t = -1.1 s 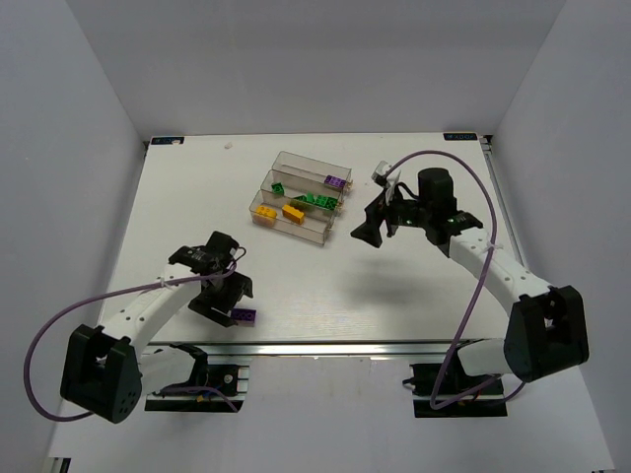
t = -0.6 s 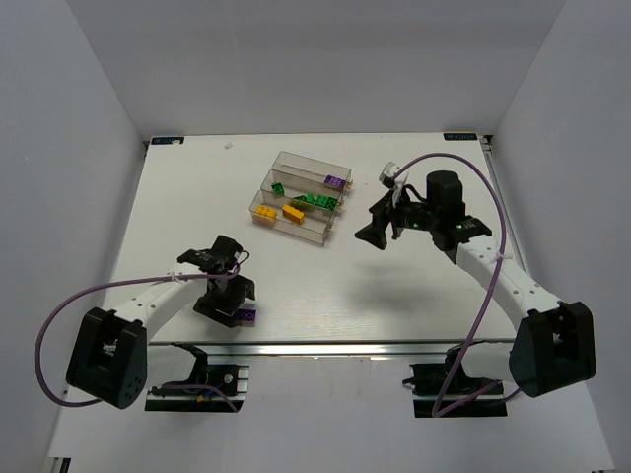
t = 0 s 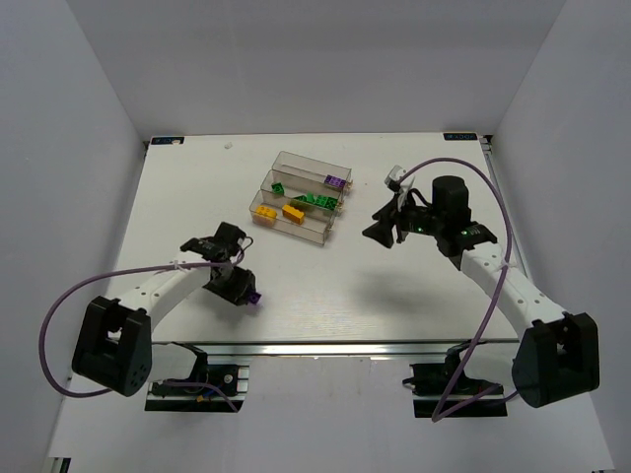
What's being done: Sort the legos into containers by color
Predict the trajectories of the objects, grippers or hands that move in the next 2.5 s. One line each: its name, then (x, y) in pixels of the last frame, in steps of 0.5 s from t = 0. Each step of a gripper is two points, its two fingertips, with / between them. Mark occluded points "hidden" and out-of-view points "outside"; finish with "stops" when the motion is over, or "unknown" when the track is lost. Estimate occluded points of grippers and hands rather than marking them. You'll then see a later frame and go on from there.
purple lego brick: (250, 296) (290, 176) (308, 158) (310, 160) (307, 169) (306, 174)
robot's left gripper: (246, 300)/(252, 290) (286, 175)/(293, 166) (304, 158)/(310, 149) (304, 163)/(312, 151) (308, 156)/(309, 155) (271, 192)/(294, 188)
robot's right gripper: (363, 230)/(372, 216) (384, 217)/(384, 217) (389, 221)/(389, 221) (389, 226)/(389, 226) (382, 233)/(397, 224) (381, 220)/(407, 206)

